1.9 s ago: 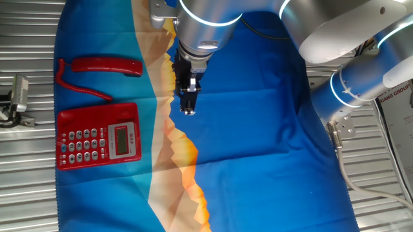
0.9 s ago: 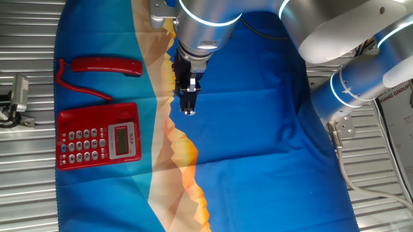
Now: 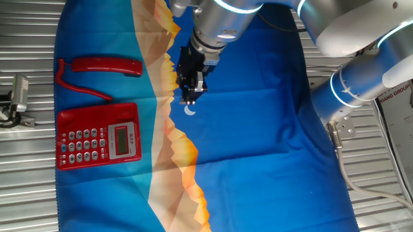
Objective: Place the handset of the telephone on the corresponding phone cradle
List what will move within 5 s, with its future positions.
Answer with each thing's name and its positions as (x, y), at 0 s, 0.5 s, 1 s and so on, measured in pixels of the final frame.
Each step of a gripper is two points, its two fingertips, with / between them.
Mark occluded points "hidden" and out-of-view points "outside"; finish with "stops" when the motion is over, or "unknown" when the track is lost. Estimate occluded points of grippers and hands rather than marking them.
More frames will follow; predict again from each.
gripper: (184, 102)/(180, 81) (179, 94)/(179, 91) (180, 92)/(180, 92) (177, 90)/(177, 90) (172, 89)/(172, 89) (169, 86)/(169, 86) (166, 86)/(166, 86) (164, 83)/(164, 83) (163, 82)/(163, 82) (161, 79)/(161, 79) (161, 75)/(161, 75)

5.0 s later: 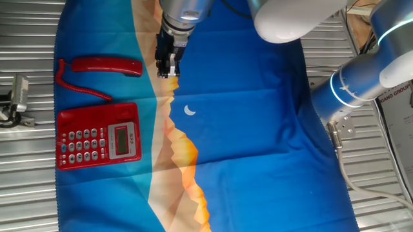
gripper: (161, 75)/(161, 75) (156, 76)/(156, 76) (156, 77)/(156, 77) (156, 76)/(156, 76) (160, 70)/(160, 70) (168, 65)/(168, 65) stops

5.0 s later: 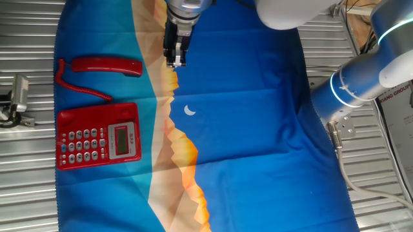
gripper: (170, 65)/(170, 65) (169, 65)/(169, 65) (169, 65)/(169, 65) (169, 65)/(169, 65) (170, 65)/(170, 65) (170, 65)/(170, 65) (169, 65)/(169, 65) (169, 65)/(169, 65) (163, 62)/(163, 62) (151, 58)/(151, 58) (138, 56)/(138, 56)

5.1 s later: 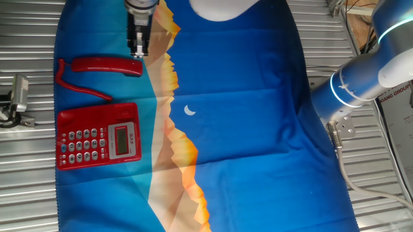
gripper: (134, 55)/(134, 55) (123, 55)/(123, 55) (121, 55)/(121, 55) (118, 56)/(118, 56) (117, 61)/(116, 55) (116, 64)/(114, 53) (115, 64)/(116, 53) (114, 67)/(115, 56) stops

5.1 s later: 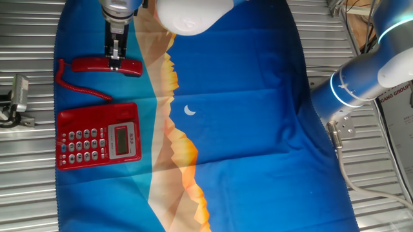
gripper: (114, 68)/(115, 56) (114, 68)/(114, 56) (114, 68)/(114, 56) (114, 68)/(114, 56) (114, 67)/(115, 56) (114, 68)/(114, 56) (113, 67)/(113, 56) (109, 66)/(109, 55) (107, 66)/(106, 53) (106, 70)/(105, 48) (105, 70)/(105, 51)

